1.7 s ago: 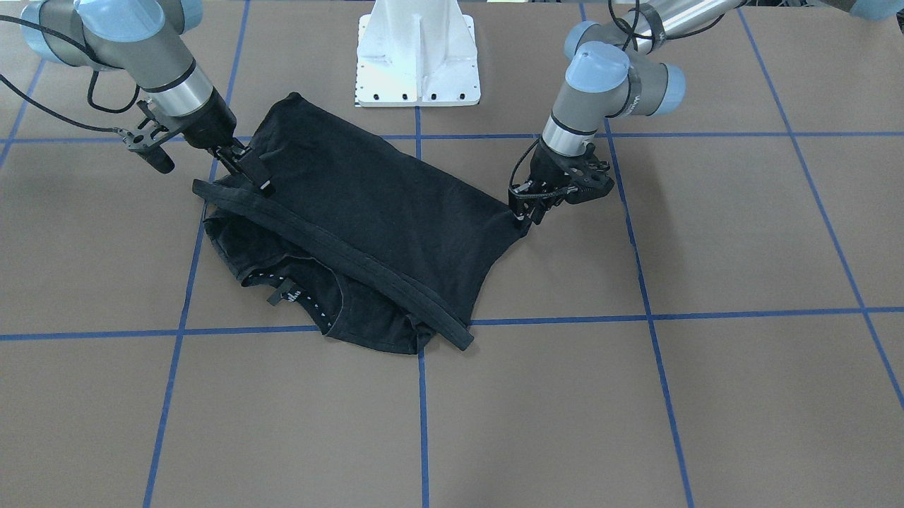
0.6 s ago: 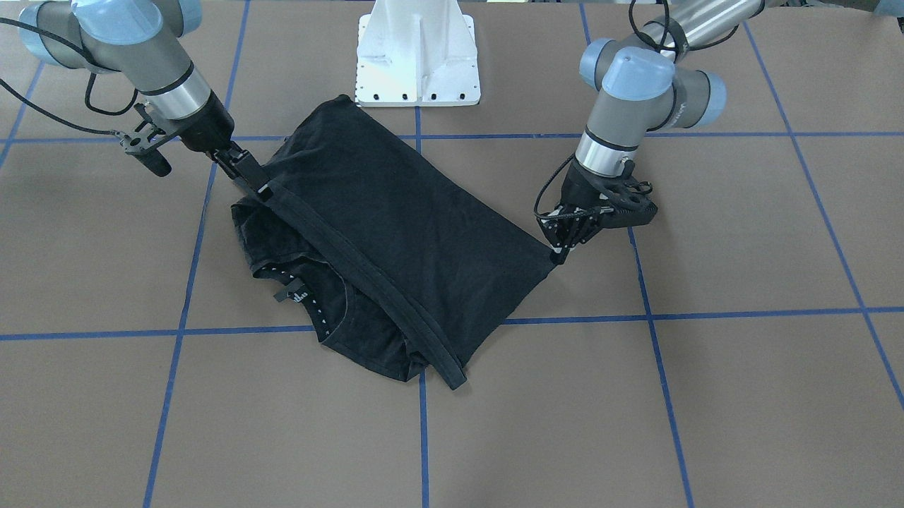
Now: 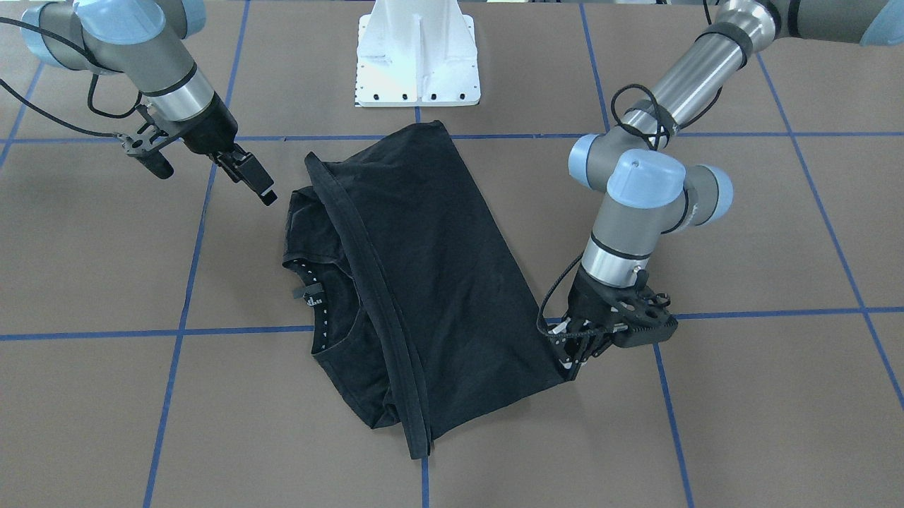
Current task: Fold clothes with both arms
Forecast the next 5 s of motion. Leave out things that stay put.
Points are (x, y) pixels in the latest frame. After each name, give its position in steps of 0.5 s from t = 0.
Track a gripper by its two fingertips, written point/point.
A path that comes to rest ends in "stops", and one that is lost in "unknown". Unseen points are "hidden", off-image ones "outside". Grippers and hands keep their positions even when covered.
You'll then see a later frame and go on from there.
black T-shirt: (417, 292) (427, 312) (432, 320) stops
robot's left gripper: (565, 378)/(564, 378) (564, 456)/(562, 456) (590, 434)/(552, 438) (627, 377)/(592, 378) (645, 365)/(612, 366) (648, 363)/(615, 365) (644, 361)/(612, 364) (642, 361)/(610, 363) stops
robot's right gripper: (272, 203)/(242, 182) (283, 205)/(254, 185) (327, 210)/(294, 194) (373, 181)/(326, 181) (377, 165)/(336, 179) (372, 173)/(352, 182) (373, 172)/(354, 181) (369, 171)/(354, 179) (368, 170)/(355, 177) (361, 173)/(360, 174) (346, 181)/(345, 181)

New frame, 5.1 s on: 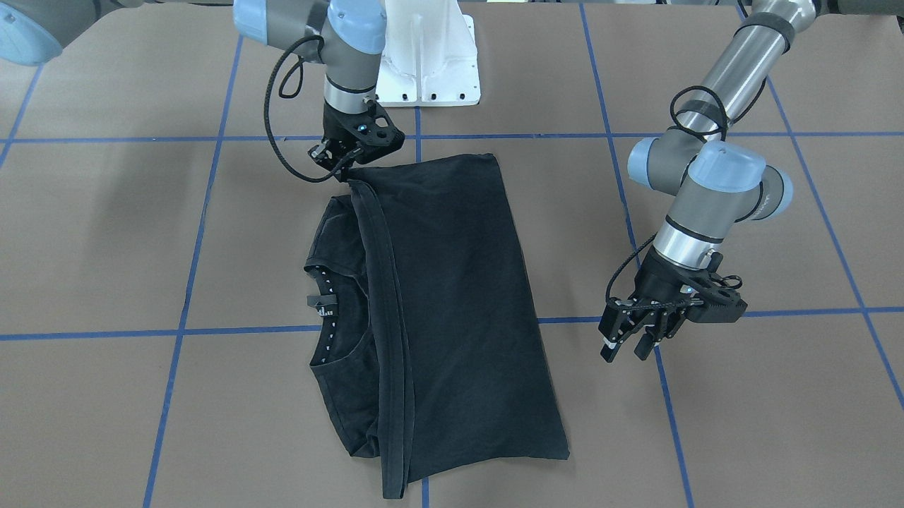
black T-shirt: (432, 320) (428, 315) (423, 311) stops
robot's right gripper: (342, 181)/(341, 181) (317, 174)/(317, 175) (312, 165)/(311, 165) (324, 157)/(305, 160) (353, 176)/(324, 176) (355, 188)/(326, 182) (340, 193)/(310, 183) (339, 194)/(311, 182) (335, 199)/(311, 184) stops

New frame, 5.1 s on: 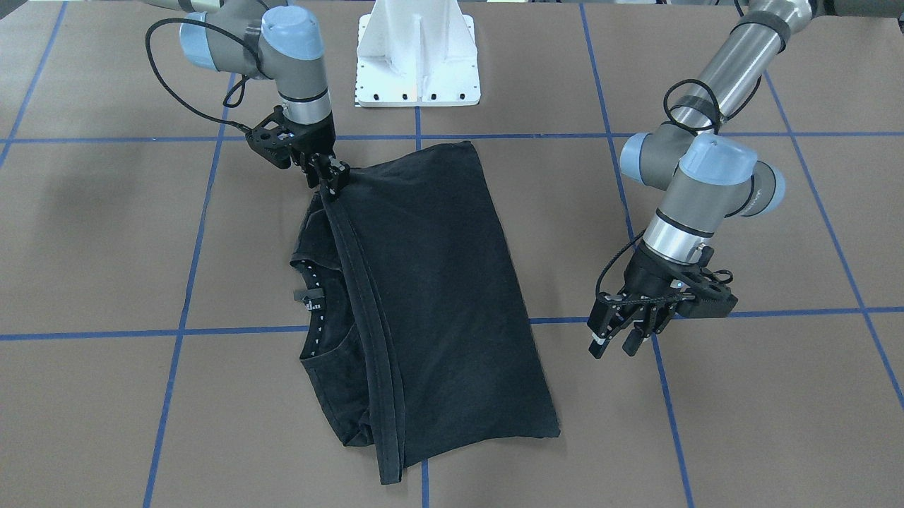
robot's right gripper: (334, 202)/(314, 188) (333, 203)/(313, 188) (336, 202)/(310, 184) (334, 201)/(311, 185) (334, 201)/(313, 186) (325, 195)/(321, 192) (323, 191)/(322, 191) (320, 183)/(319, 182) (322, 186)/(314, 180) (328, 192)/(308, 178) (327, 193)/(309, 180)

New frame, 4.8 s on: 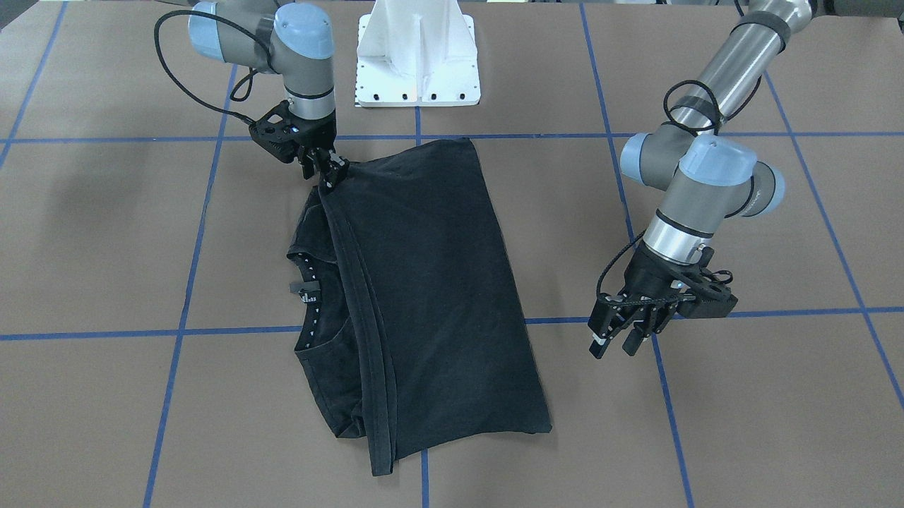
black T-shirt: (415, 301) (414, 299) (412, 298) (408, 292) (408, 291) (401, 283) (394, 275) (390, 271) (389, 269) (387, 267) (387, 260)
robot's left gripper: (625, 355)/(594, 357) (624, 355)/(593, 357) (624, 354)/(593, 356) (623, 354)/(592, 356) (614, 348)/(583, 350) (525, 263)/(502, 263) (473, 174)/(452, 176) (471, 148)/(450, 153) (469, 130)/(449, 137) (464, 121)/(447, 127) (456, 124)/(453, 125)
robot's right gripper: (328, 194)/(310, 180) (327, 193)/(309, 180) (326, 192)/(311, 182) (319, 188)/(317, 186) (317, 180)/(316, 179) (315, 165)/(313, 164) (310, 155)/(309, 154) (313, 150)/(312, 149) stops

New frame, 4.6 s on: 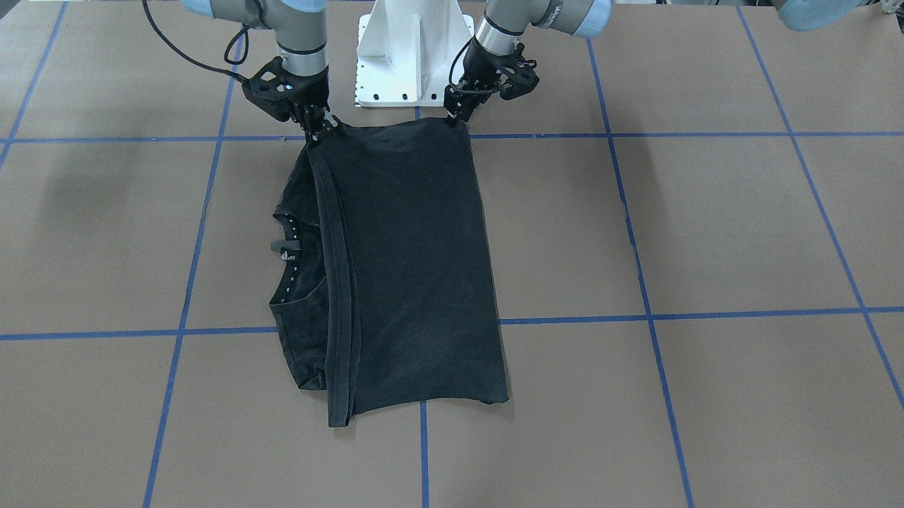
black T-shirt: (387, 267) (387, 257) (387, 248) (387, 240) (388, 250) (391, 275) (394, 297) (394, 307) stops
robot's left gripper: (462, 121)/(447, 127) (454, 123)/(453, 123) (456, 105)/(455, 106) (453, 78)/(452, 78) (455, 122)/(455, 122) (488, 202)/(487, 202) (498, 267)/(498, 268) (509, 318)/(508, 318) (553, 382)/(535, 391) (593, 376)/(551, 388) (675, 344)/(622, 338)
robot's right gripper: (314, 147)/(313, 146) (313, 148)/(312, 147) (310, 146)/(309, 145) (304, 123)/(303, 122) (311, 157)/(310, 156) (306, 224)/(305, 222) (308, 293)/(307, 292) (313, 333)/(311, 331) (319, 407)/(290, 387) (305, 414)/(256, 385) (217, 403)/(163, 385)

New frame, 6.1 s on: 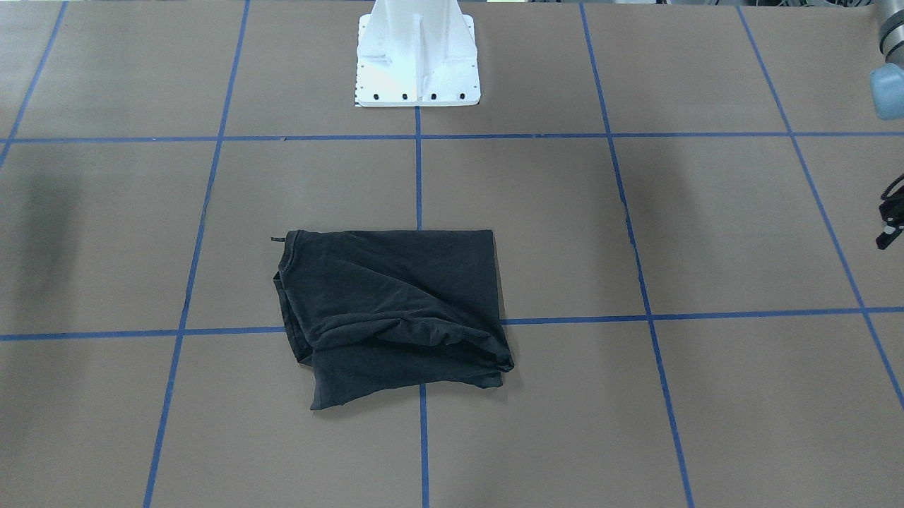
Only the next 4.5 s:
robot's left gripper: outside/(878, 249) outside/(901, 208) outside/(891, 188) outside/(891, 187) outside/(889, 184) outside/(887, 183) outside/(878, 177) outside/(876, 177) outside/(879, 177) outside

